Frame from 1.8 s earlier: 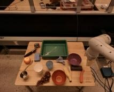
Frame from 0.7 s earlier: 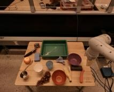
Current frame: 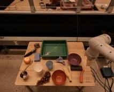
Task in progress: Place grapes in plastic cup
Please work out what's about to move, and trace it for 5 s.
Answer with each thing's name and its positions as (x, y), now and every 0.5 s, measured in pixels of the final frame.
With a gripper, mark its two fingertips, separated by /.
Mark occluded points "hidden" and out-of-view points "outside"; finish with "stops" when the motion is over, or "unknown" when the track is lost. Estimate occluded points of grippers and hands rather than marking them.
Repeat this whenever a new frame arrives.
robot's right gripper: (87, 66)/(84, 55) (87, 66)/(84, 55) (87, 66)/(84, 55) (80, 70)/(76, 59) (79, 71)/(75, 59) (77, 72)/(72, 61) (69, 78)/(62, 67) (62, 83)/(54, 72) (54, 82)/(47, 71) (50, 82)/(43, 72) (50, 81)/(43, 71)

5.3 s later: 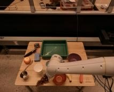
bunch of dark red grapes: (44, 79) (44, 79) (44, 79) (44, 79) (44, 79) (44, 77) (44, 71) (45, 63) (45, 56) (46, 56) (48, 58)
robot's right gripper: (49, 81)/(43, 71) (49, 82)/(43, 72) (49, 83)/(43, 73) (48, 83)/(42, 73) (47, 82)/(42, 75) (45, 77)/(44, 76) (46, 69)/(45, 69) (47, 58)/(46, 57) (47, 52)/(47, 52) (48, 53)/(47, 52) (50, 54)/(50, 54)

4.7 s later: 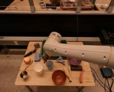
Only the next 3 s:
bunch of dark red grapes: (47, 57) (49, 59) (49, 59) (49, 60) (48, 61) (48, 61) (49, 62)
robot's right gripper: (48, 54)/(48, 53) (50, 55)/(50, 54) (51, 57)/(51, 56) (52, 58)/(51, 57) (51, 59)/(50, 57) (53, 62)/(48, 54) (54, 63)/(47, 53)

